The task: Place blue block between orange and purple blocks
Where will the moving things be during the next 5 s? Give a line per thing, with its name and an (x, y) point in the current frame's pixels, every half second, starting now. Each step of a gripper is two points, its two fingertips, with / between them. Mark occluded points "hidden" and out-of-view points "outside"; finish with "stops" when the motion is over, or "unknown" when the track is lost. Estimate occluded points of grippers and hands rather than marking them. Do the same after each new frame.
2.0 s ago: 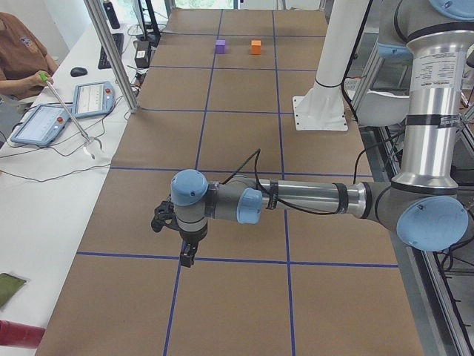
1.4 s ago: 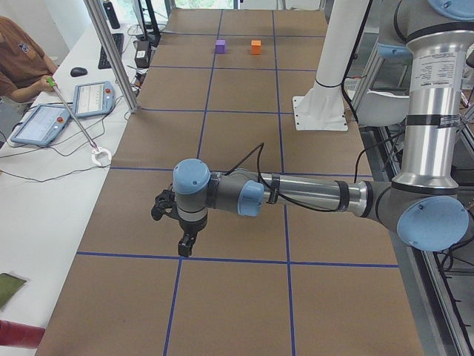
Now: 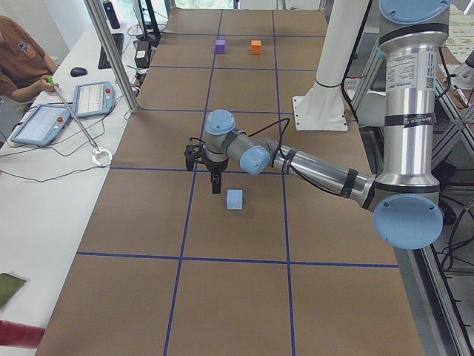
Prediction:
light blue block: (235, 200) (235, 200) (235, 200) (235, 200) (235, 200) (235, 185) (235, 161) (231, 127) (227, 95) (229, 102) (230, 105)
left gripper: (216, 194)/(217, 189) (227, 198)/(227, 193) (234, 201)/(234, 195) (234, 203)/(235, 196) (235, 205)/(235, 197) (235, 190)/(235, 183) (235, 167)/(235, 159) (231, 132)/(231, 126) (228, 100)/(228, 95) (229, 106)/(229, 101) (228, 105)/(228, 101)

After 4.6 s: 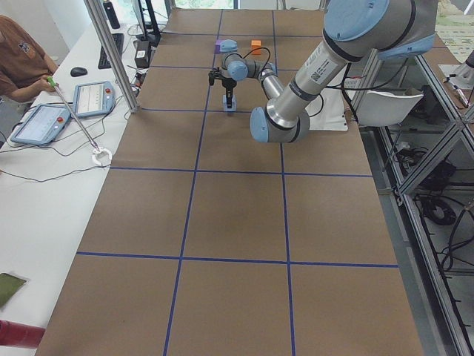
light blue block: (230, 104) (230, 105) (230, 106) (230, 107) (230, 107) (230, 107) (230, 107) (230, 107) (230, 107) (227, 91) (225, 70)
left gripper: (230, 108)/(230, 102) (227, 105)/(227, 100) (225, 102)/(225, 97) (221, 103)/(221, 100) (213, 118)/(213, 114) (205, 134)/(206, 129) (203, 138)/(204, 133) (203, 140)/(203, 135) (202, 141)/(203, 136) (195, 159)/(196, 154) (186, 181)/(188, 176)
right gripper: outside outside outside outside outside (234, 85)/(234, 80) (233, 92)/(233, 87) (231, 102)/(231, 96) (230, 110)/(230, 104) (227, 95)/(227, 89) (225, 74)/(225, 69)

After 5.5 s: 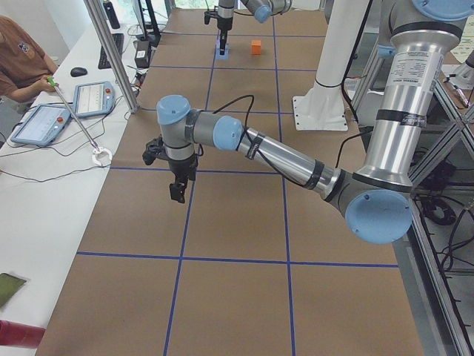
light blue block: (222, 51) (225, 45) (229, 39) (232, 36) (236, 42) (238, 46) stops
left gripper: (177, 202)/(180, 197) (174, 224)/(177, 218) (171, 245)/(174, 239) (168, 260)/(172, 254) (167, 259)/(171, 253) (167, 259)/(170, 253) (167, 260)/(171, 254) (167, 260)/(171, 254) (168, 261)/(172, 255) (171, 264)/(175, 258) (174, 266)/(177, 260)
right gripper: (222, 55)/(222, 50) (225, 49)/(225, 44) (229, 42)/(229, 38) (232, 39)/(232, 35) (236, 44)/(236, 40) (238, 48)/(238, 43) (238, 48)/(238, 43) (237, 48)/(237, 44) (237, 48)/(237, 44) outside outside

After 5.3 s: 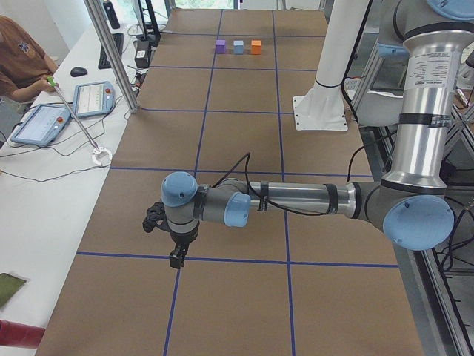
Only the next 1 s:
left gripper: (176, 268)/(179, 262) (181, 264)/(184, 258) (186, 260)/(189, 254)

